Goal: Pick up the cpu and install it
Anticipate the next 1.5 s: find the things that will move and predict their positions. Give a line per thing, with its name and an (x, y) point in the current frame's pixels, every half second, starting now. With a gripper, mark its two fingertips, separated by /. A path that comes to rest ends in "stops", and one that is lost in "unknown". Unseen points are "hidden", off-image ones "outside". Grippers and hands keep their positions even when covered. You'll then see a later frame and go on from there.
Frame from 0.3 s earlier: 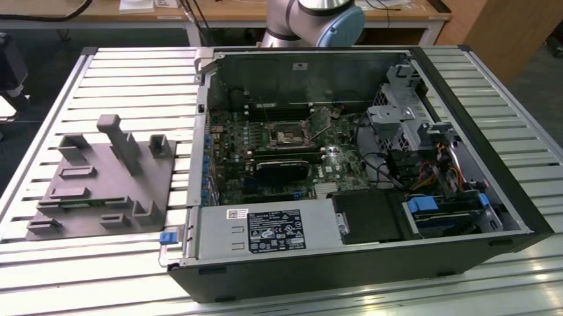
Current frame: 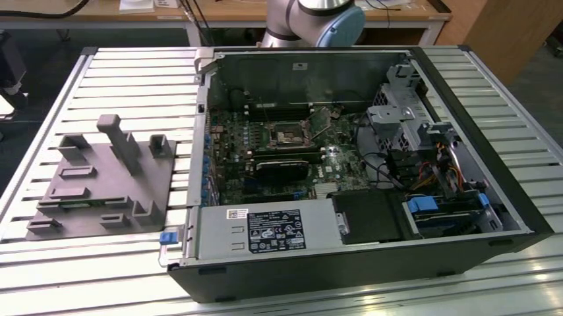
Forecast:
gripper: (32, 145)/outside (29, 142)/outside (25, 139)/outside (21, 134)/outside

